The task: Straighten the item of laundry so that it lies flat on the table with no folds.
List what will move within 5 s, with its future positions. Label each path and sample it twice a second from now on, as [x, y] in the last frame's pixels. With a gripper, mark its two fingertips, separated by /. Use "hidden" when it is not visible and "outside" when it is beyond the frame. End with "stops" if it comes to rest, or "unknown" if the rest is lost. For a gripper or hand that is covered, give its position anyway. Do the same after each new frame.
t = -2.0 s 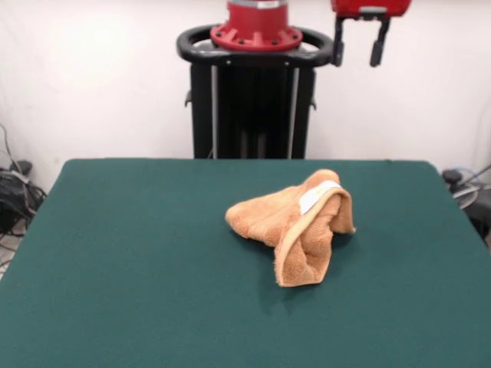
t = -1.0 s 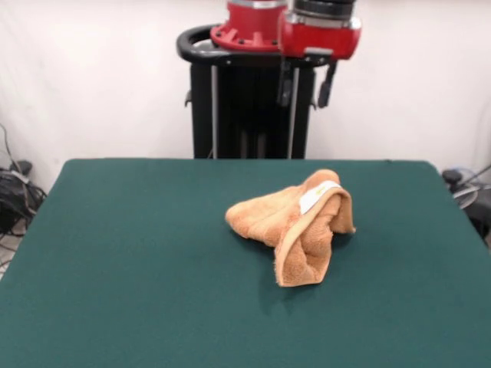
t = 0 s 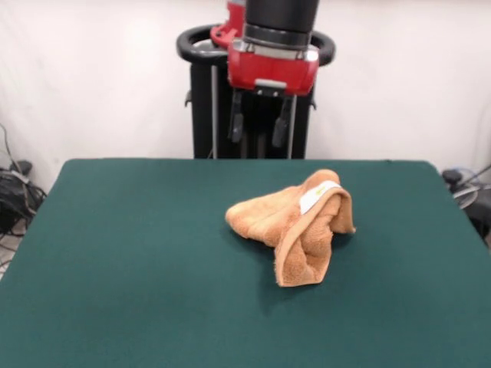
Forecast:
gripper: [281, 134]/[252, 131] [262, 160]/[231, 156] [261, 183]/[230, 179] [286, 218]/[254, 216] [317, 241]/[283, 239] [322, 240]/[287, 238] [320, 245]/[286, 243] [309, 257]/[277, 254] [296, 258]/[266, 255] [295, 254]/[268, 252] [295, 247]/[269, 245]

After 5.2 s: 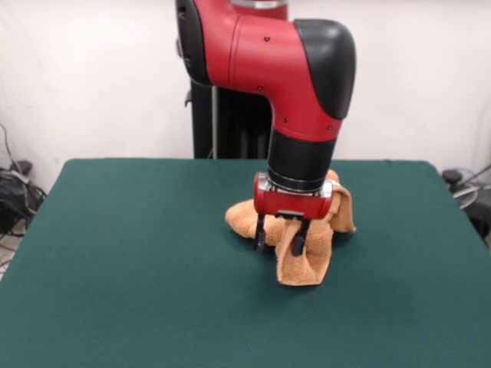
orange towel: [295, 222] [294, 223] [294, 223] [293, 224] [291, 225] [291, 225] [290, 220] [286, 216] [262, 210] [234, 204] [179, 138]
gripper: [294, 252]/[267, 250] [287, 256]/[260, 253] [285, 256]/[259, 253] [283, 260]/[257, 257] [271, 260]/[271, 260] [271, 259]/[271, 259] [277, 238]/[277, 238] [259, 213]/[259, 213] [231, 184]/[231, 184] [199, 123]/[199, 123] [156, 25]/[156, 25]

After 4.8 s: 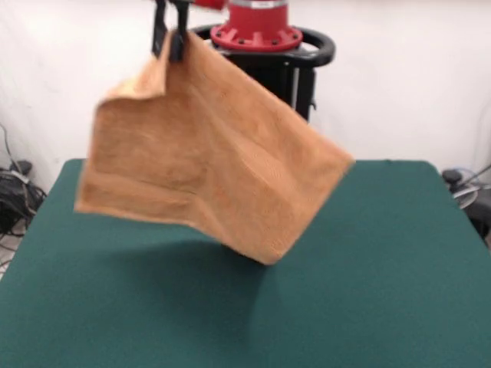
orange towel: [209, 156] [147, 120] [140, 117] [132, 127] [109, 161] [115, 241] [138, 311] [198, 333] [205, 341] [163, 333] [159, 333]
gripper: [168, 54]/[168, 54] outside outside outside outside [59, 89]/[59, 89] [90, 187]/[90, 187] [181, 200]/[181, 200] [195, 206]/[195, 206] [129, 212]/[129, 212] [126, 215]/[126, 215]

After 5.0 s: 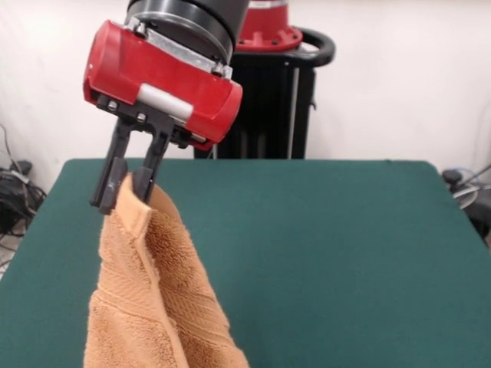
orange towel: [159, 333] [159, 333] [159, 341] [166, 338] [175, 334] [181, 335] [191, 337] [191, 326] [189, 316] [187, 310] [189, 301]
gripper: [125, 215]/[125, 215] [122, 229]/[122, 229] [108, 247]/[108, 247] [119, 244]/[119, 244] [151, 242]/[151, 242] [147, 249]/[147, 249] [162, 254]/[162, 254] [190, 237]/[190, 237] [187, 225]/[187, 225] [179, 212]/[179, 212] [185, 201]/[185, 201]

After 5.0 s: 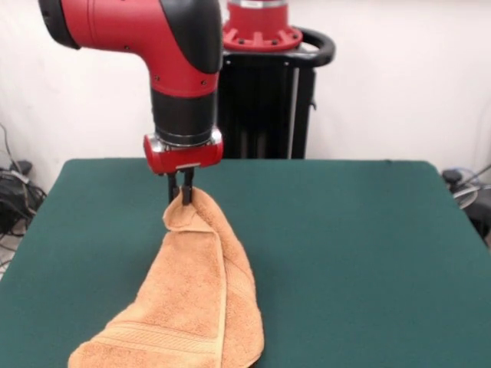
orange towel: [189, 301] [194, 291] [209, 267] [219, 251] [224, 243] [228, 237] [231, 232] [233, 231] stops
gripper: [185, 201]/[185, 201] [203, 194]/[203, 194] [227, 172]/[227, 172] [237, 157]/[237, 157] [239, 159]/[239, 159] [247, 156]/[247, 156] [250, 157]/[250, 157] [265, 153]/[249, 162] [268, 152]/[252, 163] stops

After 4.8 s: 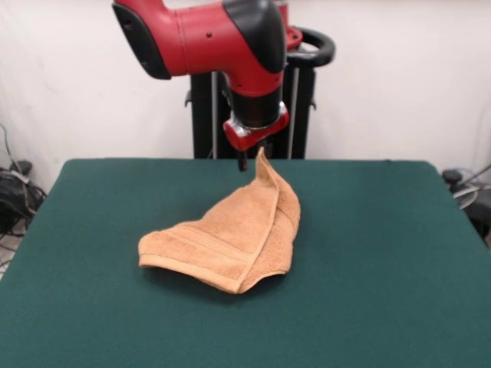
gripper: [269, 153]/[252, 164] [269, 157]/[253, 167] [270, 157]/[254, 168] [263, 163]/[263, 163] [263, 161]/[263, 161] [268, 158]/[259, 164] [272, 156]/[255, 167] [275, 156]/[259, 167] [281, 156]/[266, 168] [285, 156]/[271, 167] [278, 162]/[278, 162]

